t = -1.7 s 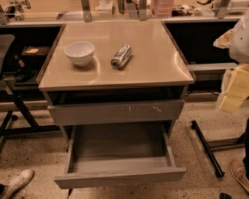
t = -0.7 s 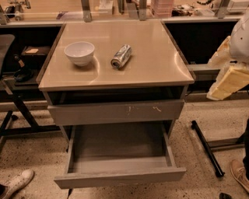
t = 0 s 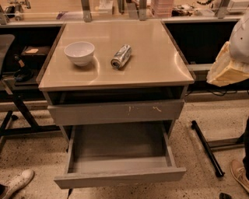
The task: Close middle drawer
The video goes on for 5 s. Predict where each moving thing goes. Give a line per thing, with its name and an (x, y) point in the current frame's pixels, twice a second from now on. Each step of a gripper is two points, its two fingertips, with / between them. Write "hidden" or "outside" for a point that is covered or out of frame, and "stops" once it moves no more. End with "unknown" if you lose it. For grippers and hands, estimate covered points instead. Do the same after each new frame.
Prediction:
robot gripper with yellow padded fingers: (207, 79)/(208, 82) (202, 97)/(203, 101) (195, 116)/(197, 120) (189, 135)/(190, 139) (182, 155)/(183, 158) (169, 175)/(170, 179) (163, 181)/(164, 185) (158, 182)/(160, 185) (154, 180)/(155, 182) (152, 179)/(153, 182) (152, 179)/(153, 182)

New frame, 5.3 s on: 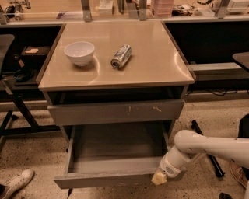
gray wooden drawer: (119, 155) (119, 152) (119, 145) (119, 145) (119, 145) (119, 145) (119, 143) (119, 141) (118, 140) stops
robot gripper with yellow padded fingers: (152, 179)/(153, 182) (154, 172)/(152, 192) (156, 165)/(151, 196) (154, 171)/(151, 191) (151, 176)/(152, 179) (150, 166)/(151, 169) (150, 161)/(151, 164) (149, 156)/(150, 158) (148, 154)/(150, 156) (148, 152)/(149, 154) (148, 151)/(149, 154)

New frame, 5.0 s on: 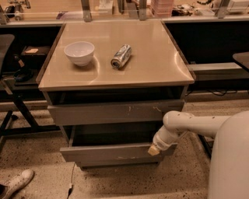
gray wooden drawer: (118, 138) (118, 137) (118, 133) stops
robot gripper with yellow padded fingers: (148, 151)/(149, 154) (150, 145)/(146, 161) (152, 139)/(145, 166) (151, 143)/(146, 161) (149, 147)/(147, 155) (147, 147)/(148, 149) (145, 143)/(146, 145) (146, 142)/(146, 146) (147, 139)/(145, 149) (148, 137)/(143, 153) (149, 138)/(143, 158)

